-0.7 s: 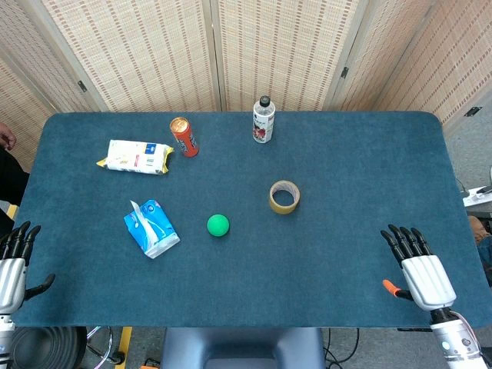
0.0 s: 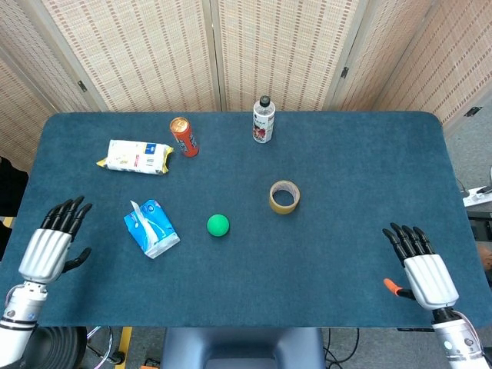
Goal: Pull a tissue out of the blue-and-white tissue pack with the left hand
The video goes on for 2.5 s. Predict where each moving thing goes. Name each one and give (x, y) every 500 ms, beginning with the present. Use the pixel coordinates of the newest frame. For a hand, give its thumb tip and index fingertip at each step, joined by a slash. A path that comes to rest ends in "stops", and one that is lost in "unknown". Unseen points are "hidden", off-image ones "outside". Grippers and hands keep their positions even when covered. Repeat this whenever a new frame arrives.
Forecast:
white tissue: (144, 223) (144, 223) (144, 223) (144, 223) (140, 219) (121, 203)
left robot hand: (89, 249)/(91, 204) (131, 238)/(143, 214) (150, 238)/(164, 218) (156, 228)/(161, 219) (143, 216)/(148, 207) (104, 187)/(108, 178)

